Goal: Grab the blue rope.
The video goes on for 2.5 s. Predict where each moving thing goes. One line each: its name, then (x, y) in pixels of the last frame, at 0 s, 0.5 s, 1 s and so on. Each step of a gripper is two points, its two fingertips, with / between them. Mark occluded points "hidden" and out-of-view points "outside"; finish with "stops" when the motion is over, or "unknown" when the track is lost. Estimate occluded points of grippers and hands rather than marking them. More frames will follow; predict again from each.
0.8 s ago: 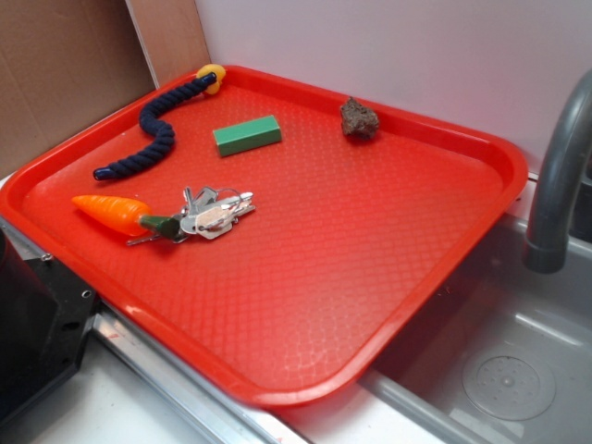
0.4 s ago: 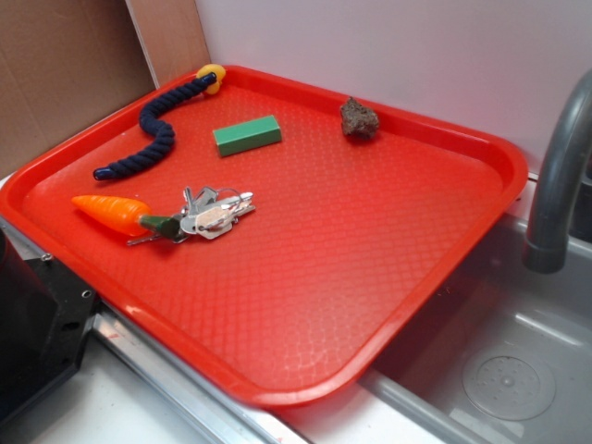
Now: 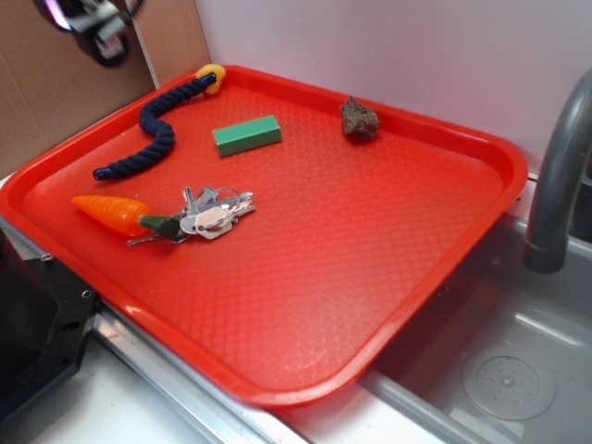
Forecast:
blue rope: (155, 128) (155, 128) (157, 129) (159, 133) (159, 114) (179, 62)
robot's right gripper: (79, 31)/(114, 56) (116, 103)/(145, 136) (123, 152)/(149, 182) (133, 167)/(149, 186) (133, 155)/(145, 167) (150, 36)/(168, 46)

